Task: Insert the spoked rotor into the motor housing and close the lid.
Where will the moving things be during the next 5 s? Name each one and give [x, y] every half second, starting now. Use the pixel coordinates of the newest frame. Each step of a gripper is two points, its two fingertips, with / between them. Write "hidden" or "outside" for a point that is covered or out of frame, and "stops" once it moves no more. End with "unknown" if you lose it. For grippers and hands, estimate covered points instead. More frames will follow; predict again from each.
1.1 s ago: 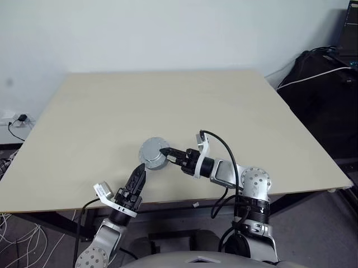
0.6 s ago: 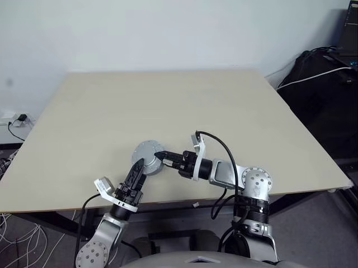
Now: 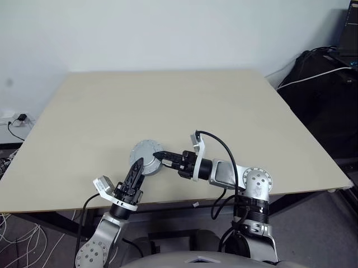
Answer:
round gray motor housing: [147, 157] [148, 160] [148, 161] [130, 157] [113, 153] [98, 149] [97, 153] stops
left gripper: [142, 157]/[144, 173] [144, 160]/[144, 172] [142, 161]/[143, 172] [125, 156]/[127, 166] [108, 150]/[110, 160] [93, 146]/[96, 156] [91, 143]/[95, 159] [82, 157]/[85, 170] [122, 165]/[111, 173] [147, 166]/[123, 162] [145, 166]/[121, 162]
right gripper: [153, 154]/[159, 162] [154, 152]/[161, 161] [164, 146]/[170, 155] [166, 147]/[171, 155] [168, 147]/[172, 155] [169, 148]/[173, 155] [168, 148]/[172, 155] [168, 149]/[172, 155] [167, 158]/[176, 160] [182, 166]/[200, 155] [186, 165]/[206, 155]

